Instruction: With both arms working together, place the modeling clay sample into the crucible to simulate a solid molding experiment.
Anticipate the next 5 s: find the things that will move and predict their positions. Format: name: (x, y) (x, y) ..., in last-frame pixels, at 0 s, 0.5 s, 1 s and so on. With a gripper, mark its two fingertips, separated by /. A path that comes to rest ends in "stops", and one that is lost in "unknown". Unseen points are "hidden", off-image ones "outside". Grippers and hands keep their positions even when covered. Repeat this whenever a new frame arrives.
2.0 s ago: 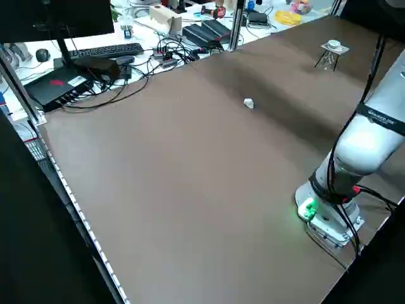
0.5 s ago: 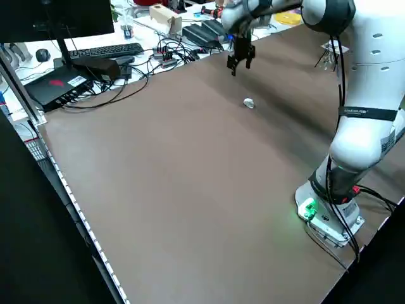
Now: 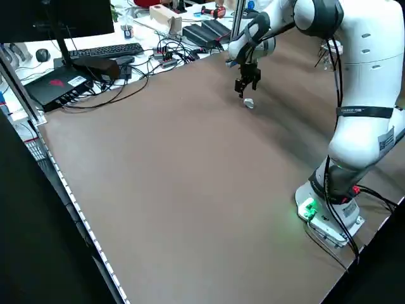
white modeling clay lump: (249, 103) (249, 103) (249, 103) (249, 103) (249, 101) (249, 92) (250, 84) (257, 75) (266, 63) (277, 54) (287, 48)
white crucible dish: (334, 44) (334, 44) (334, 44) (334, 44) (334, 44) (334, 44) (334, 43) (334, 42) (333, 40) (329, 43) (321, 48)
left gripper: (241, 98)/(254, 89) (242, 101)/(253, 93) (243, 104)/(252, 97) (245, 106)/(251, 100) (245, 104)/(250, 99) (245, 94)/(250, 90) (246, 85)/(251, 81) (253, 77)/(257, 72) (262, 65)/(266, 60) (272, 57)/(276, 52) (283, 51)/(286, 47)
right gripper: (337, 37)/(339, 33) (337, 39)/(339, 36) (337, 42)/(339, 39) (337, 44)/(339, 41) (337, 44)/(339, 41) (337, 44)/(339, 41) (337, 43)/(339, 41) (337, 42)/(339, 40) (336, 41)/(338, 38) (331, 43)/(333, 41) (324, 49)/(326, 47)

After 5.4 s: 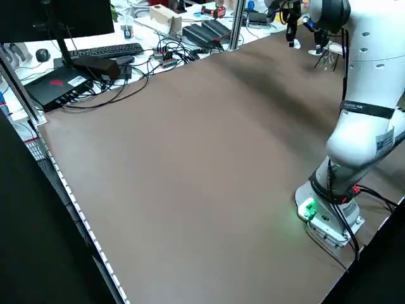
white modeling clay lump: (296, 44) (304, 46) (309, 47) (308, 48) (308, 49) (309, 46) (315, 42) (326, 38) (333, 37) (335, 39) (335, 41)
white crucible dish: (316, 53) (312, 51) (309, 51) (309, 51) (308, 51) (309, 48) (316, 44) (327, 40) (334, 39) (335, 40) (336, 42)
left gripper: (291, 47)/(294, 42) (300, 48)/(305, 45) (301, 49)/(307, 45) (290, 49)/(294, 44) (279, 49)/(281, 42) (252, 43)/(262, 36) (234, 35)/(250, 29) (229, 25)/(247, 22) outside outside outside
right gripper: (318, 53)/(320, 51) (315, 52)/(317, 50) (313, 51)/(315, 49) (312, 51)/(315, 49) (312, 50)/(315, 49) (313, 47)/(315, 45) (319, 42)/(321, 41) (330, 38)/(332, 37) (336, 37)/(338, 35) (337, 38)/(339, 37) (338, 41)/(340, 39)

